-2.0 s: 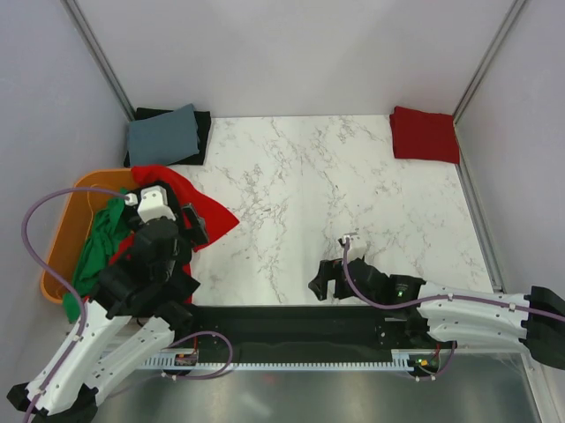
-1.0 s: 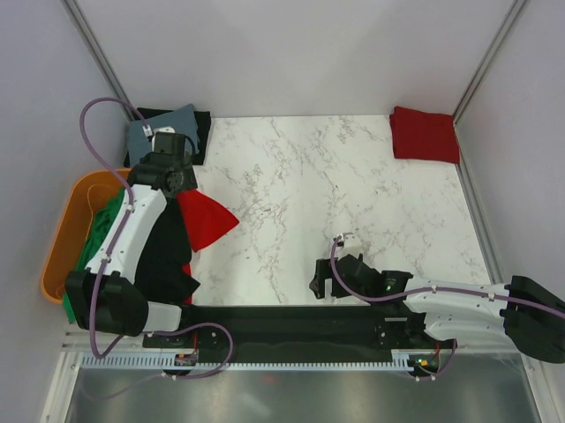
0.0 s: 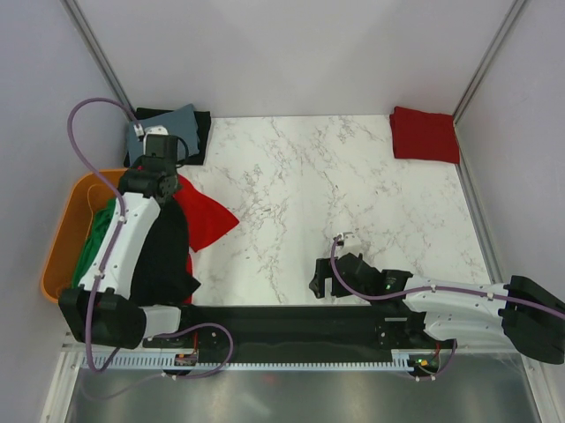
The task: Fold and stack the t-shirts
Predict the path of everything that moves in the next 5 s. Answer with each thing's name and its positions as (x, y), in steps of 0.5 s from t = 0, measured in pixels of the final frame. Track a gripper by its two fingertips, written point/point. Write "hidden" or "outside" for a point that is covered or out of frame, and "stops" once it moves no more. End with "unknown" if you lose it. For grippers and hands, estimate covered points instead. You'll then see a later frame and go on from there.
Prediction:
black t-shirt: (162, 244) (175, 172) (259, 157) (312, 206) (325, 240) (325, 240) (325, 240) (325, 189) stops
robot's left gripper: (163, 186)/(163, 186) (189, 74)/(189, 74) (269, 64)/(269, 64) (361, 112)/(361, 112) (379, 264)/(397, 270) (283, 212)/(302, 209) (242, 224)/(261, 219) (228, 226)/(246, 220) (225, 236)/(242, 230) (207, 238)/(228, 227) (215, 223)/(231, 214)
robot's right gripper: (311, 285)/(336, 280) (314, 282)/(338, 278) (321, 274)/(343, 273) (368, 234)/(390, 236) (415, 222)/(442, 233) (367, 233)/(400, 241) (357, 241)/(383, 253) (358, 160)/(384, 168) (364, 233)/(387, 244) (356, 234)/(371, 242) (360, 240)/(363, 241)

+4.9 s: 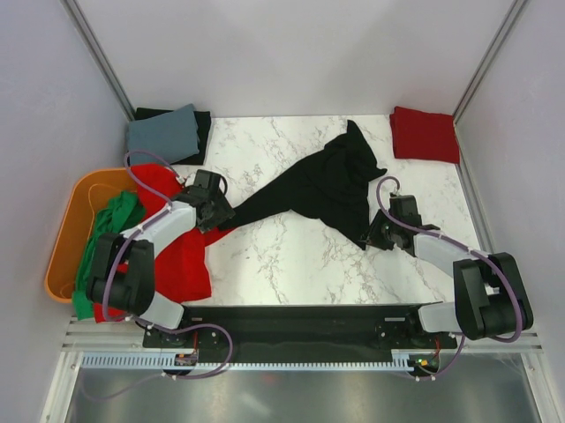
black t-shirt: (325, 186) (325, 186) (306, 176) (296, 173) (313, 198) (318, 213) (360, 233) (371, 238) (366, 236) (311, 213) (277, 203)
robot's left gripper: (213, 226)/(230, 216) (229, 218)/(229, 218) (210, 152)/(210, 152) (172, 99)/(172, 99) (92, 107)/(92, 107) (203, 50)/(214, 44) (233, 170)/(255, 159) (275, 225)/(297, 221) (298, 214)/(298, 214) (214, 154)/(229, 148) (230, 202)/(251, 199)
robot's right gripper: (360, 239)/(364, 241) (359, 240)/(359, 240) (373, 197)/(373, 197) (431, 136)/(431, 136) (534, 156)/(534, 156) (423, 104)/(429, 106) (394, 169)/(424, 179) (369, 213)/(395, 224) (370, 213)/(396, 222) (370, 215)/(395, 225) (367, 204)/(392, 214)

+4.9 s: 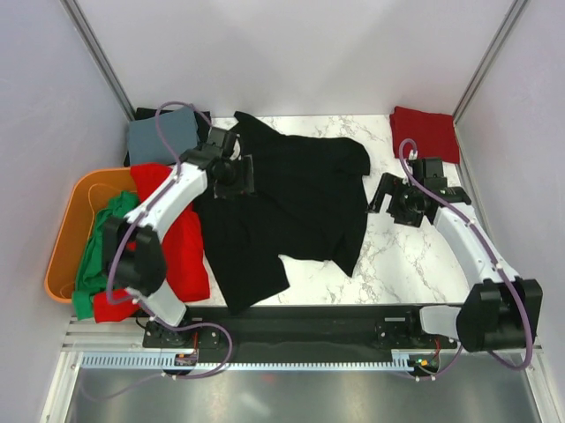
black t-shirt: (277, 203) (277, 203) (277, 203) (284, 197) (289, 195) (290, 195) (290, 195) (290, 195) (291, 195) (298, 199) (305, 201)
robot's left gripper: (234, 197)/(254, 193) (207, 230)/(227, 229) (195, 229)/(216, 228) (195, 230)/(216, 228) (195, 230)/(216, 229) (207, 237)/(225, 234) (214, 241)/(231, 239) (212, 240)/(230, 239) (212, 240)/(230, 239) (221, 259)/(238, 256) (228, 297)/(246, 293)
robot's right gripper: (367, 210)/(393, 219) (357, 169)/(372, 175) (361, 167)/(368, 170) (380, 136)/(380, 136) (392, 137)/(416, 148) (371, 211)/(390, 220) (362, 234)/(373, 237) (367, 234)/(370, 235) (383, 227)/(383, 227) (399, 249)/(399, 249) (408, 251)/(408, 251)

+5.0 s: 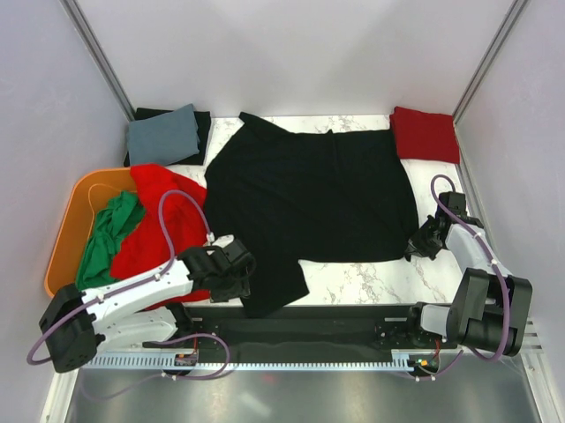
black t-shirt: (305, 201) (305, 201) (305, 199) (310, 189) (309, 177) (309, 174) (309, 174) (311, 174) (312, 174) (313, 166) (312, 176)
robot's left gripper: (229, 298)/(247, 294) (239, 302)/(252, 300) (257, 282)/(257, 282) (242, 228)/(242, 228) (243, 169)/(243, 169) (227, 164)/(252, 157) (215, 217)/(239, 207) (210, 217)/(233, 206) (219, 219)/(223, 217) (208, 178)/(216, 174) (206, 223)/(223, 216)
robot's right gripper: (408, 251)/(408, 251) (405, 250)/(405, 250) (404, 247)/(404, 247) (408, 232)/(408, 232) (404, 199)/(404, 199) (397, 165)/(419, 182) (395, 215)/(413, 231) (410, 211)/(412, 213) (409, 210)/(410, 211) (415, 190)/(415, 191) (405, 219)/(410, 224)

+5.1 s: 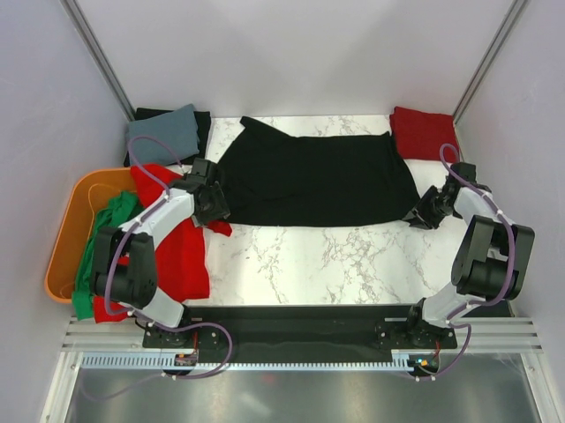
black t-shirt: (312, 179) (312, 178) (310, 173) (293, 189) (290, 191) (299, 194) (314, 199) (314, 199) (314, 199) (314, 199) (319, 203)
robot's left gripper: (207, 223)/(224, 216) (217, 210)/(220, 209) (211, 173)/(211, 173) (194, 216)/(201, 212) (194, 228)/(207, 221) (196, 232)/(209, 225) (200, 221)/(213, 214) (226, 158)/(238, 152) (238, 147)/(250, 139) (251, 138)/(251, 138) (242, 125)/(242, 125)
robot's right gripper: (405, 218)/(410, 224) (406, 218)/(410, 223) (415, 196)/(416, 197) (407, 230)/(414, 238) (390, 224)/(404, 238) (396, 225)/(396, 225) (423, 230)/(431, 239) (403, 203)/(420, 217) (382, 205)/(403, 216) (377, 219)/(398, 230) (384, 197)/(406, 210)

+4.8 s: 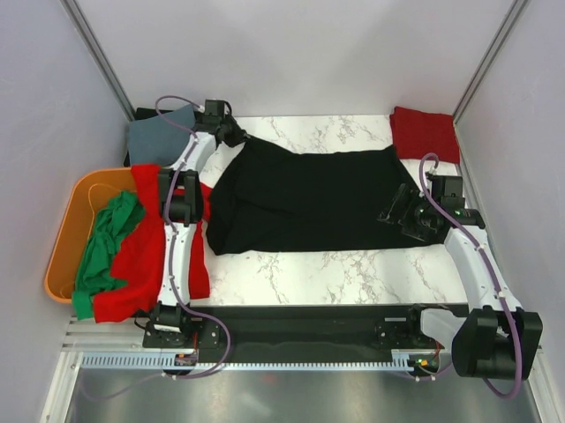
black t-shirt: (314, 199) (325, 208) (330, 212) (330, 212) (330, 212) (329, 212) (327, 212) (321, 197) (317, 182) (318, 188) (319, 199)
robot's left gripper: (249, 137)/(249, 137) (236, 154)/(236, 154) (231, 233)/(231, 233) (235, 245)/(235, 245) (236, 244)/(236, 244) (237, 245)/(237, 245) (238, 235)/(238, 235) (246, 132)/(246, 132) (242, 119)/(242, 119) (237, 149)/(237, 149) (232, 220)/(243, 214)
robot's right gripper: (379, 217)/(401, 229) (391, 178)/(413, 191) (379, 159)/(399, 172) (362, 136)/(382, 143) (360, 142)/(372, 145) (366, 144)/(366, 144) (365, 144)/(365, 144) (393, 113)/(393, 113) (404, 116)/(404, 116) (417, 133)/(417, 133) (411, 172)/(428, 185)

